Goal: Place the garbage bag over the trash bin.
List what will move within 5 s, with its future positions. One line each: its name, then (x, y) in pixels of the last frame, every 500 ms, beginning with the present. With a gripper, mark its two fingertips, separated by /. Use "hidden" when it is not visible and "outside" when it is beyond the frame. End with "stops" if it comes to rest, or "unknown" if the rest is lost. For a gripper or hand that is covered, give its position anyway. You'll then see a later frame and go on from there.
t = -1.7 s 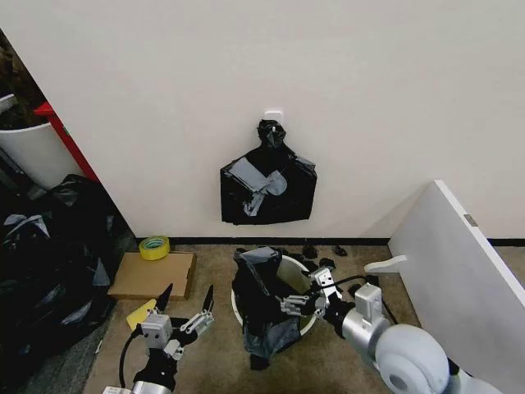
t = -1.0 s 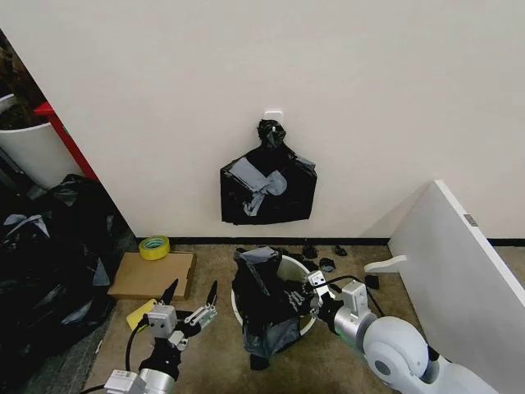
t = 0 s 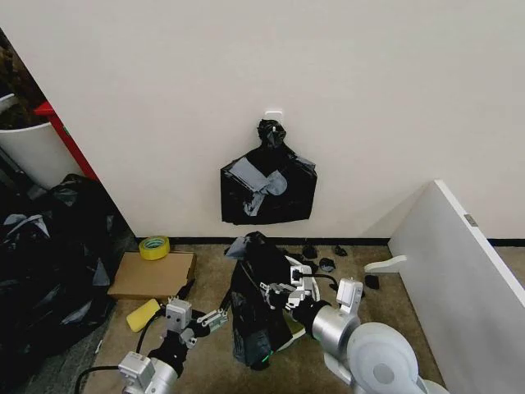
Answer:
black garbage bag: (259, 299) (260, 303) (260, 304) (260, 303) (261, 301) (265, 304) (256, 293) (262, 284) (271, 279) (272, 281) (274, 282)
white-rimmed trash bin: (274, 305) (275, 305) (275, 305) (274, 305) (274, 305) (278, 312) (266, 295) (267, 291) (267, 286) stops
robot's left gripper: (195, 283)/(230, 291) (204, 283)/(235, 286) (229, 297)/(258, 297) (232, 303)/(260, 300) (236, 304)/(254, 301) (245, 305)/(247, 304) (231, 293)/(232, 292) (227, 290)/(228, 290) (226, 286)/(228, 285) stops
robot's right gripper: (257, 279)/(257, 279) (253, 285)/(253, 285) (258, 286)/(258, 286) (258, 288)/(258, 288) (261, 285)/(261, 285) (264, 282)/(264, 282) (275, 277)/(274, 277) (306, 262)/(306, 262) (325, 268)/(325, 268) (325, 274)/(322, 274) (345, 257)/(324, 262)

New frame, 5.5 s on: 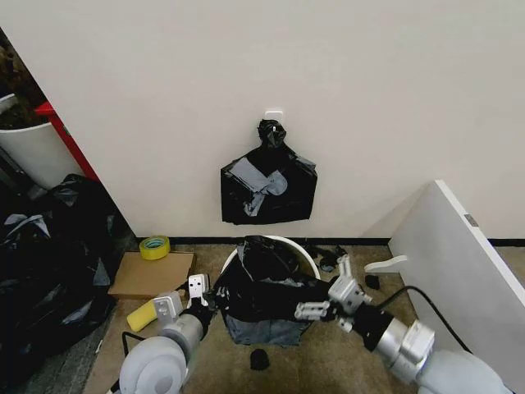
black garbage bag: (269, 293) (267, 303) (267, 305) (267, 305) (267, 305) (270, 305) (285, 282) (288, 278) (284, 278) (282, 280) (279, 279)
white-rimmed trash bin: (270, 288) (272, 295) (276, 298) (278, 299) (276, 300) (281, 317) (290, 312) (289, 290) (285, 287) (281, 286) (277, 285)
robot's left gripper: (228, 282)/(230, 282) (230, 286)/(232, 286) (233, 283)/(235, 283) (235, 282)/(237, 283) (235, 282)/(237, 282) (242, 280)/(244, 281) (248, 277)/(249, 278) (240, 262)/(241, 263) (238, 262)/(240, 262) (236, 265)/(238, 265) (232, 265)/(234, 265)
robot's right gripper: (312, 249)/(282, 282) (289, 273)/(272, 317) (282, 285)/(273, 316) (282, 287)/(279, 302) (284, 281)/(284, 281) (276, 251)/(276, 251) (317, 226)/(317, 227) (329, 248)/(329, 248) (323, 257)/(322, 258) (344, 238)/(329, 246) (353, 221)/(329, 237)

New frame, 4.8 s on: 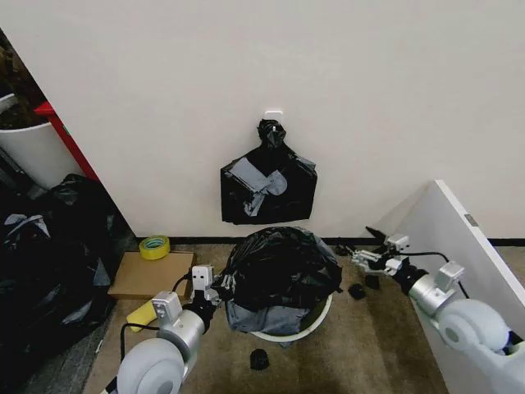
black garbage bag: (282, 280) (275, 277) (278, 280) (280, 280) (279, 282) (277, 282) (280, 277) (283, 273) (278, 274) (272, 276) (285, 282)
white-rimmed trash bin: (280, 286) (272, 284) (276, 286) (277, 286) (277, 285) (276, 276) (278, 275) (279, 274) (275, 276) (269, 278) (282, 284)
robot's left gripper: (235, 265)/(237, 265) (230, 266)/(232, 266) (233, 266)/(235, 266) (235, 266)/(236, 266) (234, 263)/(235, 263) (230, 258)/(232, 257) (235, 262)/(236, 262) (234, 264)/(236, 264) (224, 260)/(226, 259) (221, 263)/(223, 263) (237, 267)/(238, 266)
robot's right gripper: (365, 228)/(342, 238) (306, 244)/(285, 280) (292, 291)/(278, 334) (286, 311)/(281, 331) (285, 328)/(285, 328) (281, 347)/(281, 348) (290, 329)/(290, 329) (302, 327)/(302, 327) (301, 324)/(296, 342) (318, 320)/(319, 371) (349, 248)/(341, 266)

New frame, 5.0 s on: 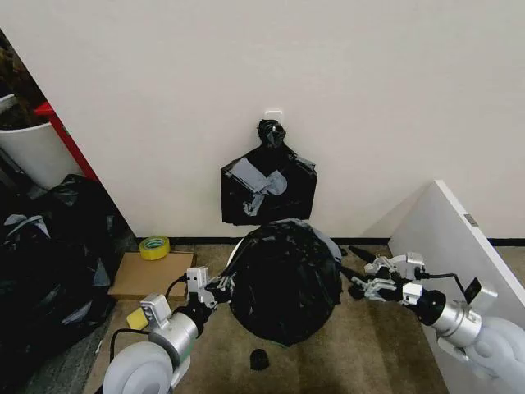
black garbage bag: (285, 282) (290, 286) (292, 286) (293, 286) (297, 292) (296, 294) (284, 286) (289, 289) (297, 295) stops
white-rimmed trash bin: (282, 284) (288, 288) (289, 288) (291, 289) (295, 294) (295, 295) (283, 288) (288, 291) (295, 297) stops
robot's left gripper: (237, 267)/(238, 266) (241, 267)/(243, 267) (243, 266)/(245, 266) (242, 266)/(244, 266) (250, 265)/(251, 266) (249, 265)/(250, 266) (236, 266)/(238, 266) (246, 271)/(248, 271) (259, 272)/(260, 272) stops
robot's right gripper: (349, 248)/(341, 266) (353, 248)/(351, 256) (348, 254)/(347, 257) (346, 251)/(346, 251) (348, 255)/(348, 255) (351, 259)/(348, 260) (382, 238)/(365, 237) (337, 247)/(319, 251) (309, 290)/(308, 290) (287, 290)/(287, 290) (286, 284)/(286, 284)

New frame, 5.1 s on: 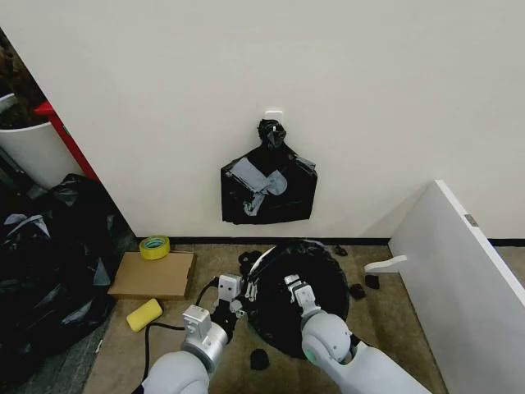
black garbage bag: (298, 299) (301, 301) (302, 304) (303, 305) (299, 305) (289, 303) (275, 295) (268, 294) (266, 295) (264, 296) (262, 297)
white-rimmed trash bin: (296, 300) (299, 303) (300, 306) (301, 307) (298, 306) (289, 305) (274, 299) (268, 297) (266, 298) (264, 299) (262, 300)
robot's left gripper: (256, 269)/(258, 270) (258, 271)/(259, 271) (260, 273)/(262, 274) (261, 275)/(263, 276) (260, 277)/(261, 278) (250, 278)/(252, 278) (235, 277)/(237, 277) (229, 286)/(230, 285) (223, 289)/(234, 285) (207, 283)/(234, 277) (134, 260)/(174, 256)
robot's right gripper: (287, 283)/(287, 284) (279, 279)/(279, 279) (277, 283)/(277, 283) (273, 287)/(273, 288) (265, 285)/(265, 285) (268, 272)/(255, 279) (320, 248)/(290, 261) (325, 249)/(291, 259) (332, 249)/(297, 258) (340, 245)/(305, 250) (406, 249)/(369, 243)

